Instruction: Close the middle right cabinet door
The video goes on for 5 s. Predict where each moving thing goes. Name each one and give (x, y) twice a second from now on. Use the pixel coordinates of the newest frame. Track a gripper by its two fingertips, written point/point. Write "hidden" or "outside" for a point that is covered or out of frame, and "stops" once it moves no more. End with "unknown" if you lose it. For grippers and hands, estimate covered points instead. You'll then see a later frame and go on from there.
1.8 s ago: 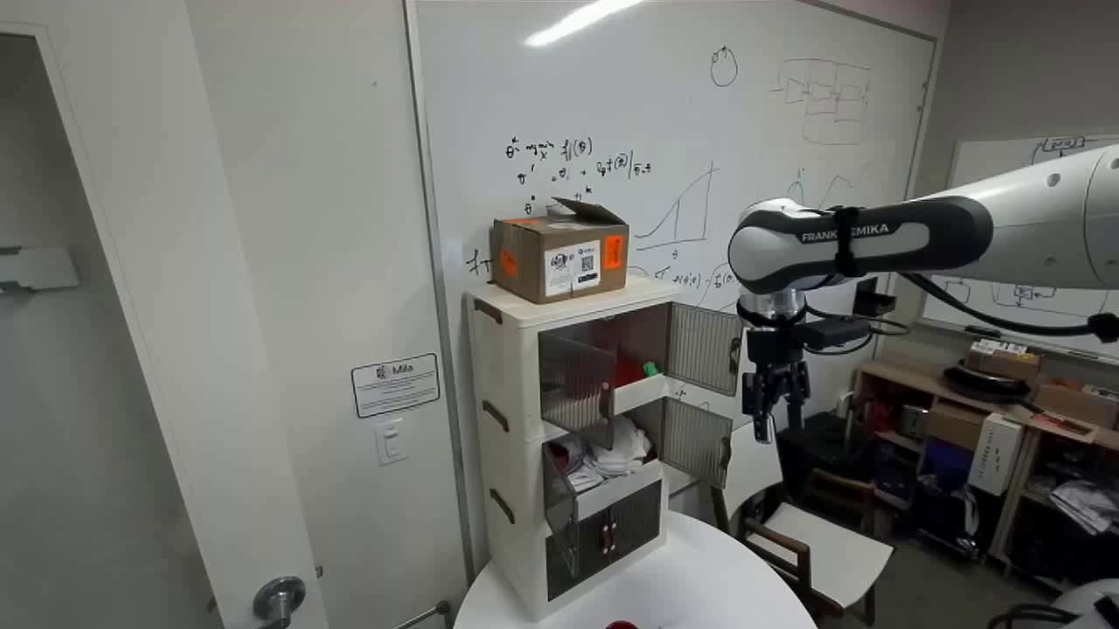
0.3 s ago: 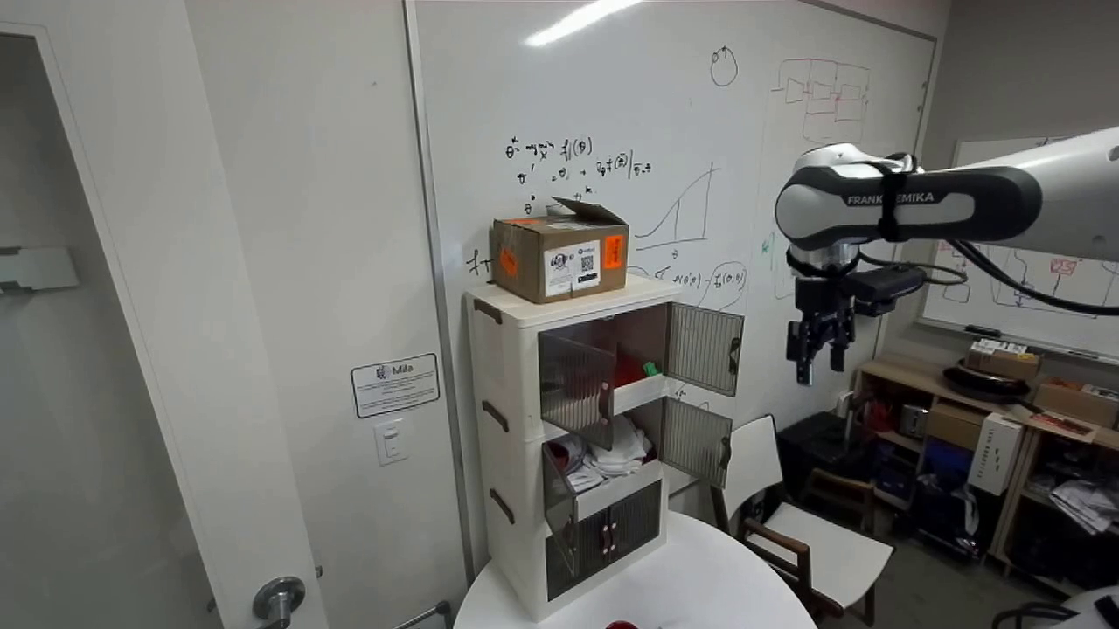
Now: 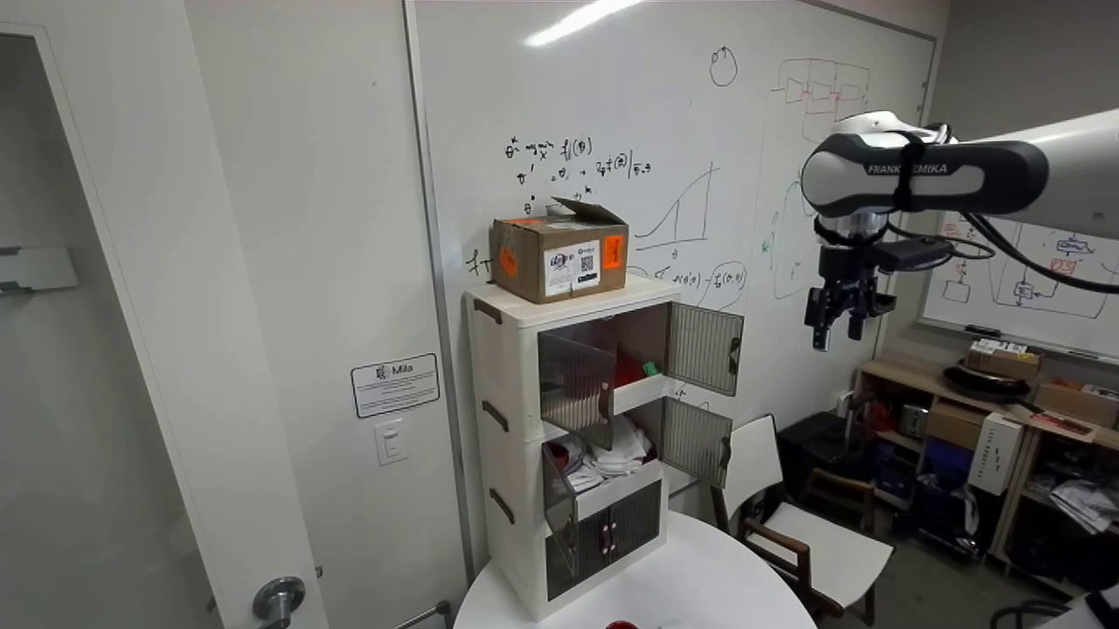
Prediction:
gripper: (857, 338)/(824, 350) (846, 336)/(812, 345) (853, 380)/(817, 387) (829, 429)/(792, 445) (792, 454)/(751, 463) (791, 455)/(750, 464) (785, 449)/(742, 456) (783, 454)/(741, 456) (801, 499)/(762, 503) (773, 503)/(739, 507) (755, 479)/(724, 485)

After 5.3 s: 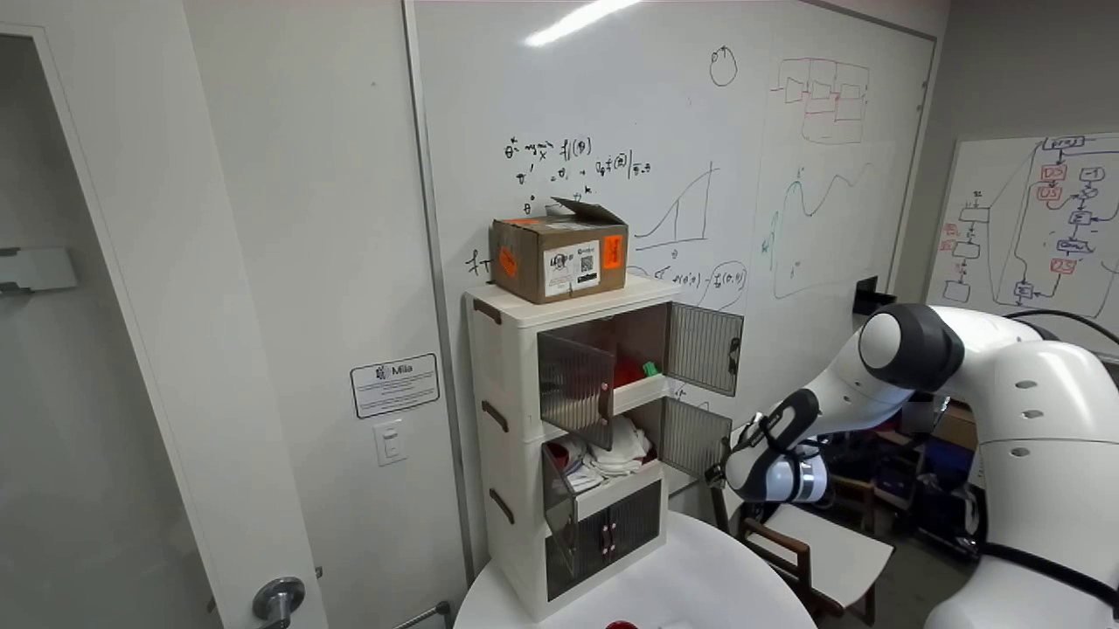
gripper: (738, 475)/(709, 482) (730, 468)/(701, 476) (729, 462)/(699, 470) (729, 452)/(698, 455) (724, 458)/(693, 462) (690, 472)/(662, 480) (700, 465)/(671, 473) (752, 442)/(719, 442) (745, 420)/(713, 419) (723, 421)/(691, 421) (706, 440)/(676, 442)

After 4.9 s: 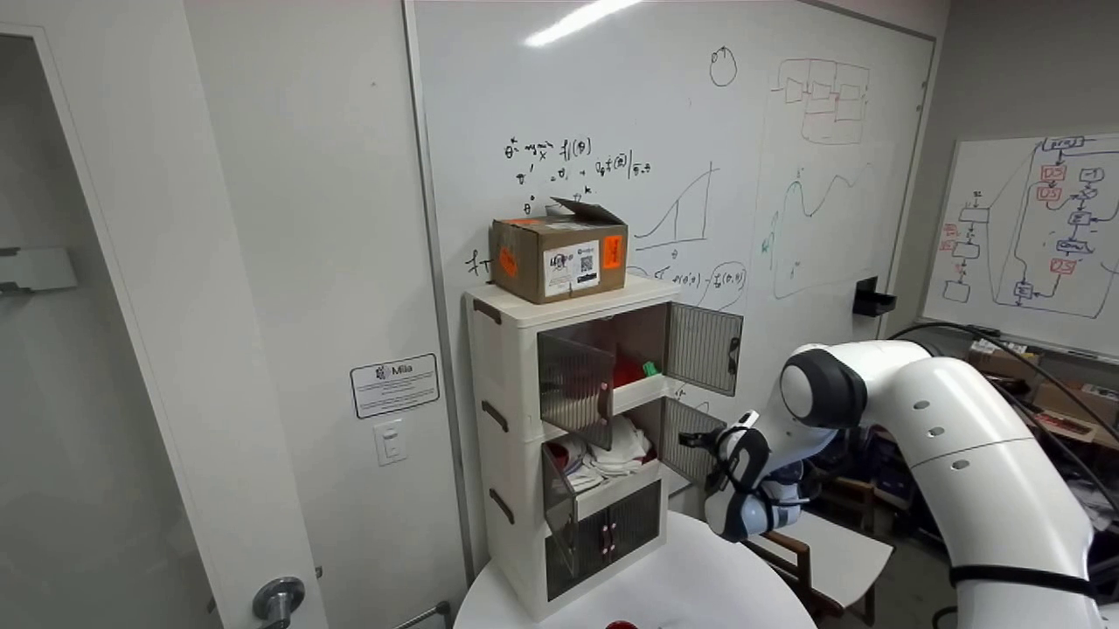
ribbed translucent cabinet door: (692, 444) (670, 445) (647, 446) (647, 446) (647, 446) (647, 446) (643, 444) stops
gripper: (711, 433)/(680, 434) (676, 457)/(647, 464) (633, 472)/(605, 486) (645, 491)/(617, 504) (678, 497)/(651, 513) (649, 465)/(621, 478) (638, 442)/(610, 452) (627, 438)/(600, 447) (628, 444)/(601, 452) (670, 510)/(641, 518) (729, 583)/(694, 587)

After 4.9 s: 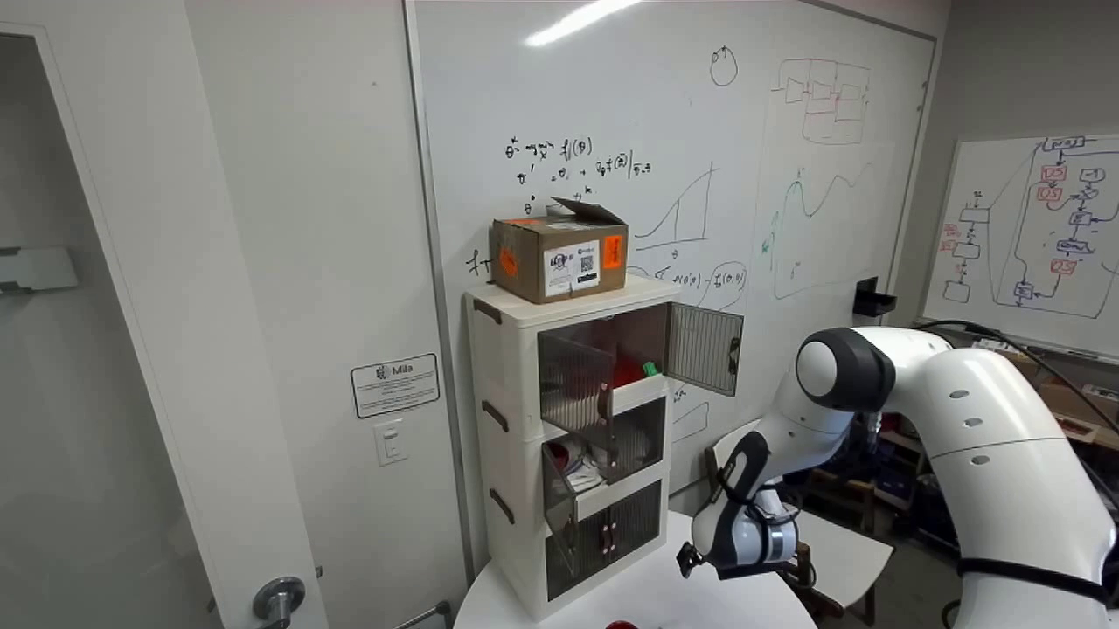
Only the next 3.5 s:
gripper: (717, 566)/(684, 572) (750, 591)/(713, 594) (754, 586)/(716, 589) (754, 586)/(716, 589) (744, 560)/(708, 565) (717, 501)/(680, 507) (712, 434)/(673, 436) (717, 417)/(676, 418)

